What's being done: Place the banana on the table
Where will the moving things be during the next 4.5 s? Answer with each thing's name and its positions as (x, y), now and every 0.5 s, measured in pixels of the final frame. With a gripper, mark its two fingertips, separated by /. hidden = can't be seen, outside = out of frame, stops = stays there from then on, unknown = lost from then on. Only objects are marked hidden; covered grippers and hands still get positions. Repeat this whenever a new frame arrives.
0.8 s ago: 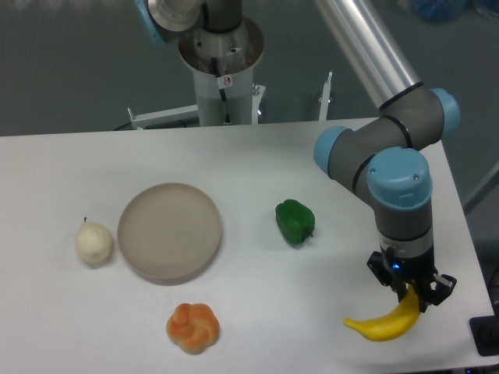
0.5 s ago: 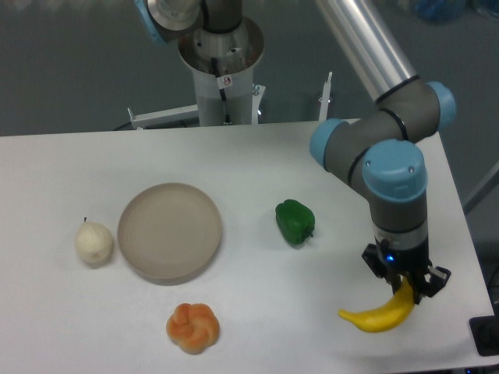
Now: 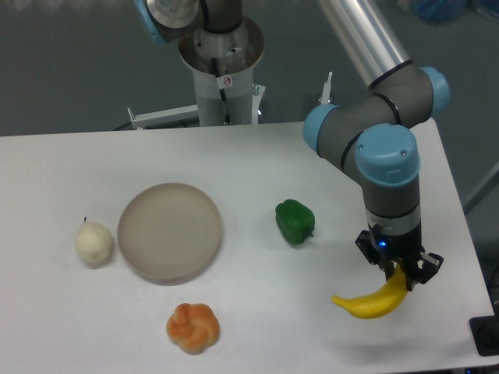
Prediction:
yellow banana: (380, 298) (391, 270) (409, 251) (366, 290) (310, 305) (302, 298) (295, 293) stops
gripper: (411, 286)/(391, 279) (420, 261)/(402, 252) (438, 243)/(421, 234) (391, 276)/(372, 270) (334, 301)/(319, 291) (313, 290)/(300, 279) (311, 292)/(298, 280) (313, 293)/(297, 278) (357, 293)/(318, 271) (432, 288)/(384, 271)

